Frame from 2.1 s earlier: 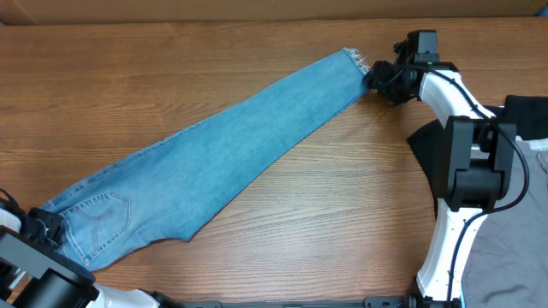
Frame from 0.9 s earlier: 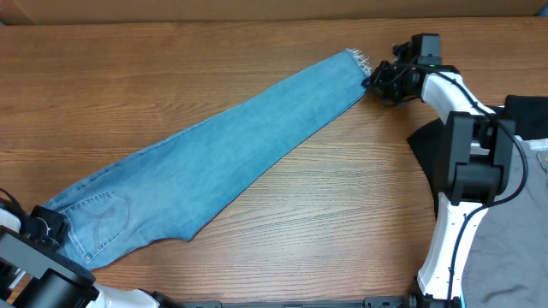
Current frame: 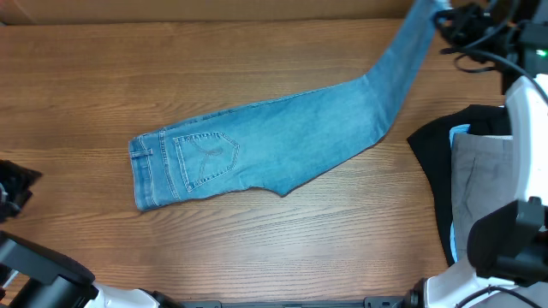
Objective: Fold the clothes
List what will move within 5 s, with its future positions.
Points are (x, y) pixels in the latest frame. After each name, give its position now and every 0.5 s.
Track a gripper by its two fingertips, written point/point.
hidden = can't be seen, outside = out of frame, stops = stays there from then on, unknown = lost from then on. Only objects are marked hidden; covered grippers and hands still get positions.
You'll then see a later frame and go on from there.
blue jeans: (279, 134) (255, 142) (235, 150) stops
robot's left gripper: (29, 191)/(37, 173) outside/(1, 141) outside/(3, 136) outside/(4, 135) outside/(5, 136) (1, 153)/(9, 133) (5, 150)/(14, 129) (9, 148)/(19, 127) (127, 97)/(140, 94) (176, 137)/(185, 136) (167, 159)/(175, 157)
robot's right gripper: (425, 20)/(425, 20) (295, 64)/(295, 64) (218, 107)/(218, 107) (201, 126)/(201, 126) (181, 141)/(181, 141) (174, 151)/(176, 150) (155, 193)/(158, 190) (188, 168)/(203, 160) (287, 97)/(300, 100) (314, 143)/(320, 144) (323, 167)/(324, 167)

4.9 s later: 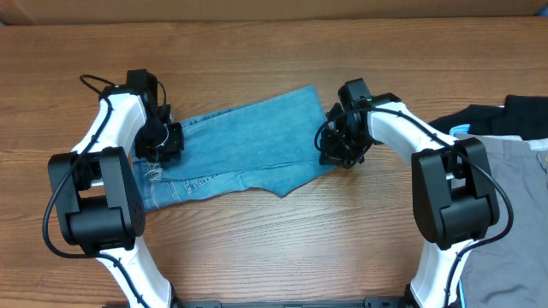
robot's left gripper: (168, 158)/(177, 156) (169, 128)/(177, 126) (227, 148)/(237, 148) (228, 191)/(237, 192) (189, 191)/(197, 190) (187, 118)/(197, 118) (151, 153)/(155, 152) (126, 176)/(138, 170) (120, 168)/(146, 152) (132, 179)/(158, 165) (135, 175)/(158, 163)
robot's right gripper: (321, 164)/(322, 164) (326, 159)/(326, 159) (289, 157)/(290, 157) (279, 190)/(279, 190) (291, 196)/(291, 196) (279, 135)/(279, 135) (302, 135)/(303, 135) (335, 152)/(335, 152) (331, 150)/(331, 150) (279, 149)/(280, 149) (256, 161)/(258, 162)

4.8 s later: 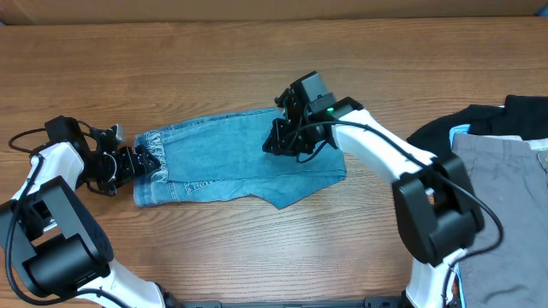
blue jeans: (244, 156) (244, 156) (245, 157) (215, 167) (181, 171) (189, 172) (206, 174) stops
robot's left gripper: (133, 176)/(159, 163) (143, 171)/(160, 161) (158, 165)/(159, 165) (134, 174)/(134, 174) (87, 137)/(88, 137) (162, 122)/(163, 122) (216, 144)/(220, 144) (203, 154)/(243, 152) (171, 117)/(213, 107) (169, 112)/(210, 103) (144, 102)/(192, 100)
robot's right gripper: (262, 151)/(264, 151) (254, 166)/(256, 166) (255, 167)/(256, 167) (255, 168)/(256, 168) (277, 128)/(278, 128) (327, 118)/(328, 118) (328, 119)/(328, 119) (328, 119)/(329, 119) (315, 124)/(321, 125) (250, 163)/(260, 157) (241, 178)/(244, 177)

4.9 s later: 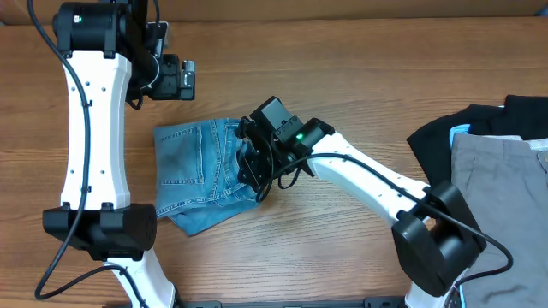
blue jeans: (206, 174) (212, 175) (218, 176) (218, 178) (218, 178) (218, 179) (225, 181) (230, 183) (232, 183) (234, 184) (238, 183)
robot's left gripper: (143, 97)/(192, 95) (166, 133)/(196, 133) (186, 169)/(190, 169) (174, 145)/(191, 142) (221, 115)/(223, 115) (235, 123)/(237, 123) (235, 122)/(238, 122) (203, 107)/(208, 106) (218, 109)/(222, 109) (234, 141)/(241, 143) (205, 120)/(225, 117)
robot's right gripper: (240, 180)/(247, 176) (267, 181)/(267, 181) (273, 181)/(273, 181) (273, 176)/(273, 176) (263, 175)/(279, 174) (254, 167)/(256, 167) (260, 194)/(260, 194) (275, 170)/(275, 170) (269, 159)/(269, 159) (266, 201)/(266, 201) (298, 181)/(298, 181)

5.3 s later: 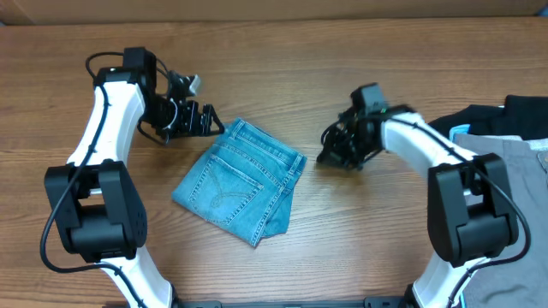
blue jeans: (241, 182) (241, 182) (246, 180) (253, 180) (253, 180) (252, 180) (251, 180) (249, 186) (222, 111) (170, 84) (161, 91)
robot's left gripper: (194, 132)/(222, 129) (193, 155)/(222, 156) (199, 160)/(227, 160) (204, 162)/(231, 162) (210, 161)/(237, 163) (214, 161)/(241, 165) (234, 166)/(245, 168) (236, 174)/(239, 174) (208, 97)/(212, 98) (147, 76)/(150, 76) (101, 92)/(126, 77)
robot's right gripper: (317, 162)/(317, 162) (286, 165)/(286, 165) (277, 194)/(277, 194) (315, 172)/(315, 172) (286, 176)/(286, 176) (275, 194)/(275, 194) (274, 194)/(274, 194) (271, 194)/(272, 194) (291, 158)/(291, 158) stops

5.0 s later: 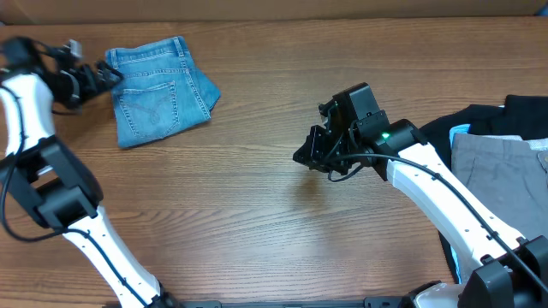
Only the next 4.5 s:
blue jeans: (161, 92) (144, 93) (127, 95) (113, 98) (104, 102) stops
robot's left gripper: (95, 91)/(120, 76) (124, 75)/(124, 75) (158, 104)/(158, 104) (94, 106)/(99, 103) (69, 88)/(85, 81) (69, 98)/(95, 87) (28, 53)/(93, 44) (111, 106)/(181, 117) (102, 124)/(175, 136) (102, 124)/(175, 135)
robot's right gripper: (294, 159)/(294, 159) (295, 157)/(295, 157) (295, 157)/(296, 157) (295, 156)/(295, 156) (295, 157)/(295, 157) (295, 157)/(295, 157) (299, 124)/(325, 120) (333, 134)/(376, 115) (333, 147)/(376, 130) (327, 128)/(372, 112)

